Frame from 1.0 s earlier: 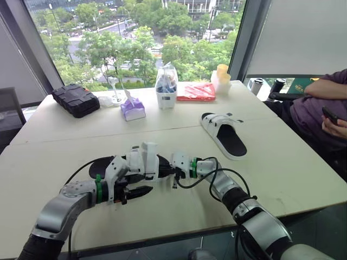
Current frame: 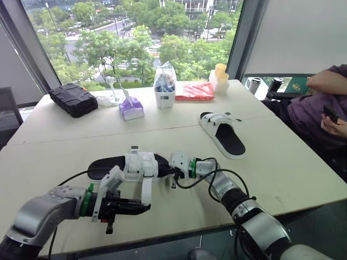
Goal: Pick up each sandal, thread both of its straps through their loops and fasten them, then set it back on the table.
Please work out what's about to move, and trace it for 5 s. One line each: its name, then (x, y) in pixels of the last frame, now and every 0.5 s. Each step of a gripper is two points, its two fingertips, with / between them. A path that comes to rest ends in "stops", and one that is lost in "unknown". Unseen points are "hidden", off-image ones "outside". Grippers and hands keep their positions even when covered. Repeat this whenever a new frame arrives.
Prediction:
white sandal with black insole: (131, 168) (131, 168) (131, 168) (131, 168) (131, 168) (131, 168) (131, 168) (131, 168) (139, 165) (140, 162) (141, 160)
left gripper: (150, 205)/(150, 207) (155, 152)/(156, 154) (151, 131)/(153, 133) (142, 132)/(149, 139) (144, 135)/(149, 141) (147, 138)/(150, 143) (145, 140)/(150, 146) (140, 116)/(152, 126) (117, 140)/(134, 150) (133, 147)/(145, 153) (149, 153)/(156, 155)
right gripper: (157, 168)/(158, 172) (157, 168)/(157, 172) (158, 168)/(158, 173) (158, 168)/(158, 173) (158, 168)/(158, 173) (158, 168)/(158, 173) (158, 168)/(158, 173) (160, 168)/(160, 172) (169, 165)/(169, 167) (178, 164)/(178, 166) (187, 164)/(187, 165)

